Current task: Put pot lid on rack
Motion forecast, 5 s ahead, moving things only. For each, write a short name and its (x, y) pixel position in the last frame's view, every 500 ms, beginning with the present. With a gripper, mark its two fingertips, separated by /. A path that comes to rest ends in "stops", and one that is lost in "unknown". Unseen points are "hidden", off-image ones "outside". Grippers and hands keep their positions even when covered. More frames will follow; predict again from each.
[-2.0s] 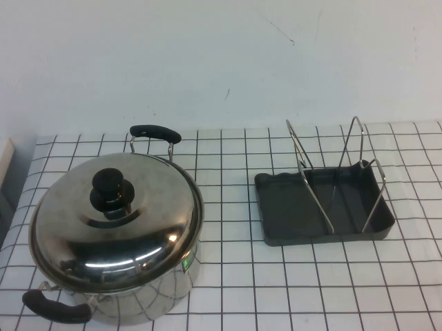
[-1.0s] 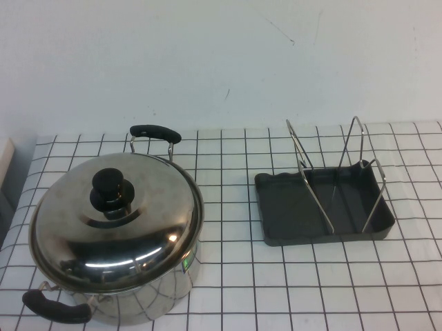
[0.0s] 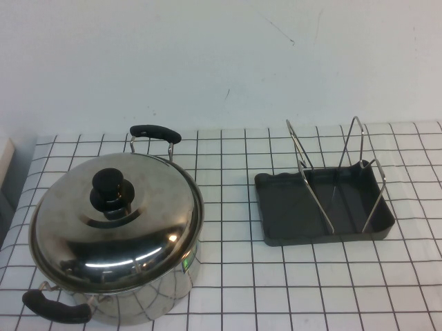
robot's left gripper: outside outside outside outside outside outside (31, 221)/(32, 222) (69, 146)/(108, 160) (82, 156)/(118, 166) (102, 156)/(138, 170) (104, 166)/(138, 179)

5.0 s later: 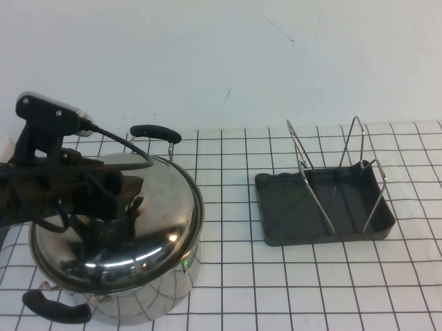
steel pot lid with black knob: (115, 220) (125, 212) (166, 200) (217, 225) (245, 229) (312, 206) (363, 192) (409, 176) (380, 154) (351, 131) (335, 125)
robot's left gripper: (105, 168)/(138, 180) (114, 162)/(135, 168) (157, 118)/(175, 127) (193, 139)/(206, 161) (201, 135)/(212, 163) (325, 136)/(347, 179) (364, 148)/(387, 191) (330, 119)/(363, 164) (249, 266)/(250, 267) (207, 304)/(207, 304) (203, 322)/(203, 322)
robot's right gripper: outside outside outside outside outside outside outside outside (404, 87)/(408, 87) (317, 121)/(322, 120) (312, 146)/(317, 145)

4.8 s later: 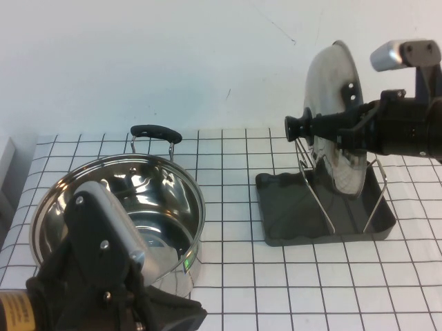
steel pot lid with black knob: (335, 119) (335, 131) (335, 143) (336, 152) stops
robot's left gripper: (203, 320)/(203, 320) (203, 322)/(204, 322) (203, 322)/(204, 322) (179, 291)/(179, 291) (12, 235)/(12, 235) outside outside outside outside outside outside
robot's right gripper: (315, 131)/(320, 130) (309, 155)/(316, 153) (321, 133)/(345, 126) (426, 197)/(433, 188) outside outside stops

